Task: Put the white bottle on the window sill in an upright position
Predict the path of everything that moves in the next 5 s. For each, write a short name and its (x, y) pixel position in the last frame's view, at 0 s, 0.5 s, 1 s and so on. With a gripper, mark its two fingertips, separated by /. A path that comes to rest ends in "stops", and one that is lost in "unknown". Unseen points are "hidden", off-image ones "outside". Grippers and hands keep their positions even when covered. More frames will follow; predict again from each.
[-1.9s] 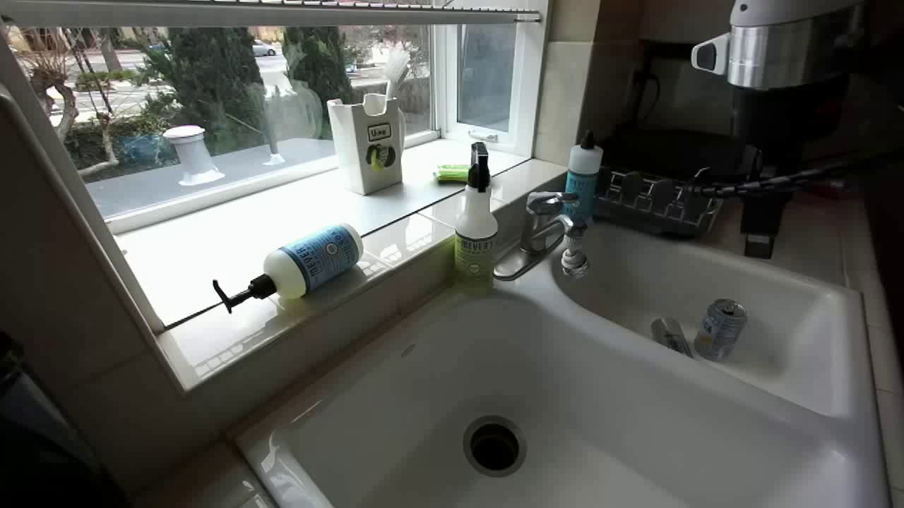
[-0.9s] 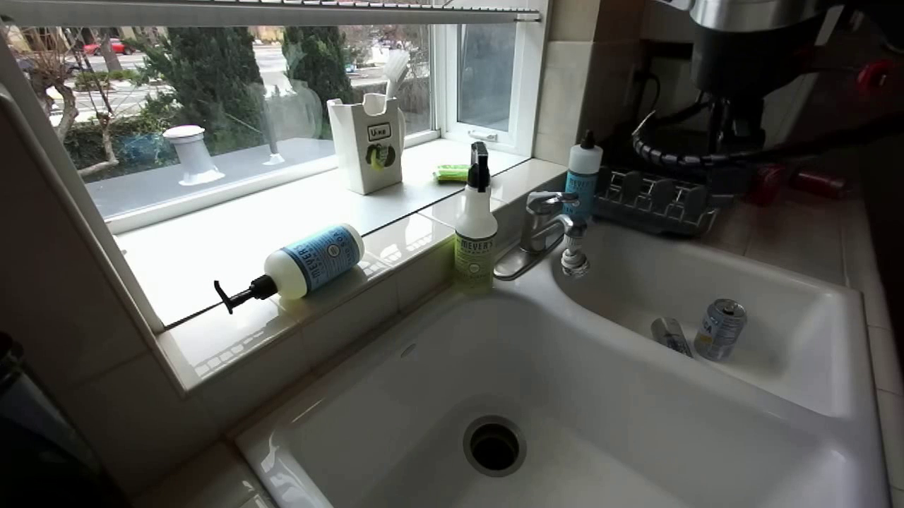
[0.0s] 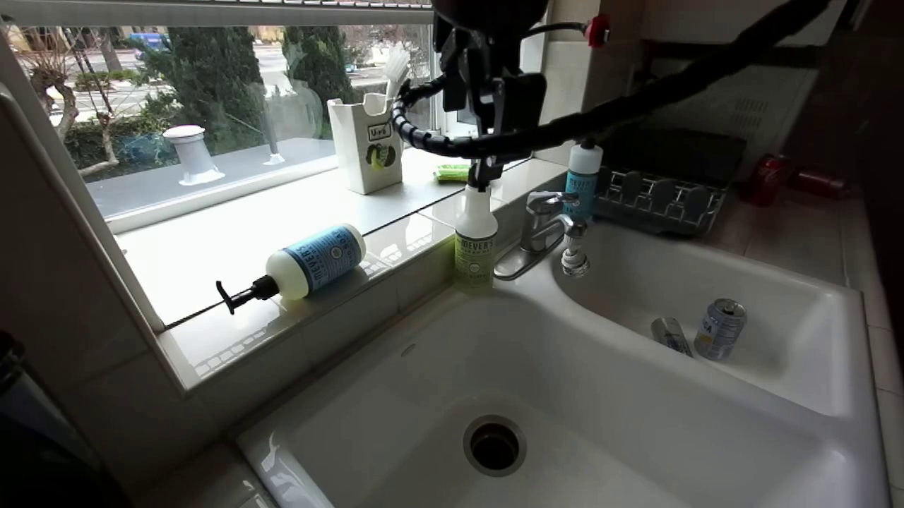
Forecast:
gripper: (456, 107)/(488, 171) (449, 106)/(480, 170) (407, 116)/(438, 178) (331, 165)/(367, 221) (277, 207)/(323, 261) (261, 242)/(310, 290) (252, 256)/(298, 301) (246, 265)/(290, 308) (251, 281)/(278, 308) (245, 274)/(282, 311) (249, 272)/(287, 307)

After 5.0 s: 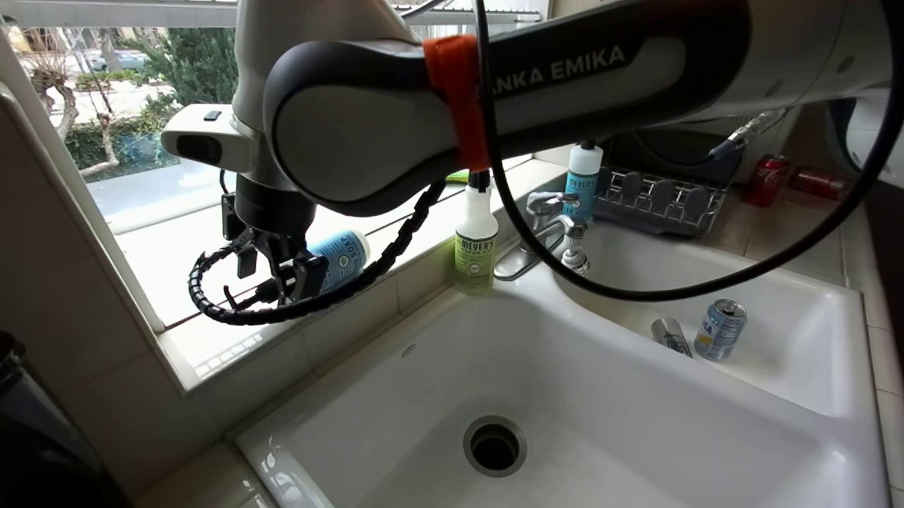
white pump soap bottle with blue label: (308, 271) (303, 266) (292, 246) (275, 205) (267, 209) (280, 231) (288, 246) (297, 234) (298, 241) stops
gripper: (249, 272)/(287, 307) (259, 287)/(274, 300) (245, 254)/(258, 270) (216, 185)/(219, 204) (217, 173)/(211, 191) (238, 189)/(228, 206) (250, 199)/(239, 216) (266, 180)/(253, 194) (271, 187)/(258, 200) (271, 185)/(251, 204) (288, 163)/(249, 199)

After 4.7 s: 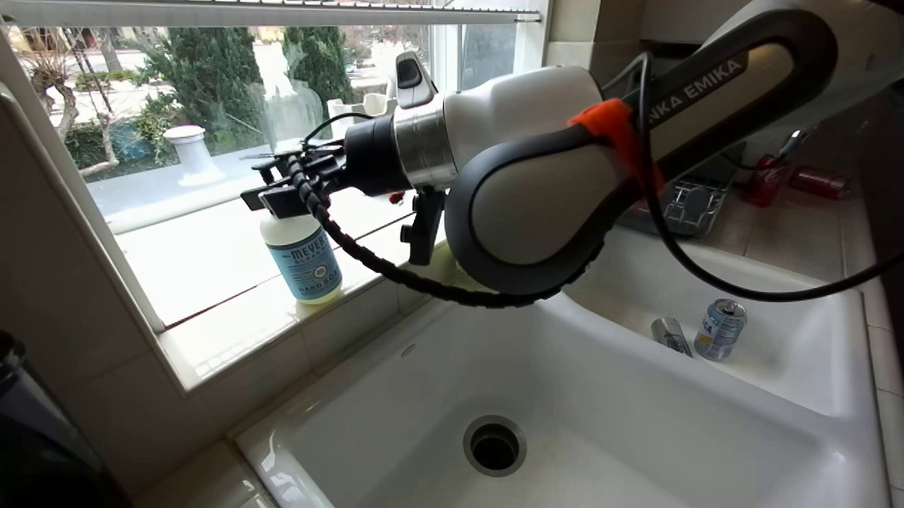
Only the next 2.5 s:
gripper: (277, 173)/(247, 202) (290, 157)/(251, 193) (293, 149)/(253, 184) (301, 146)/(260, 179) (320, 127)/(279, 161) (343, 130)/(300, 160)

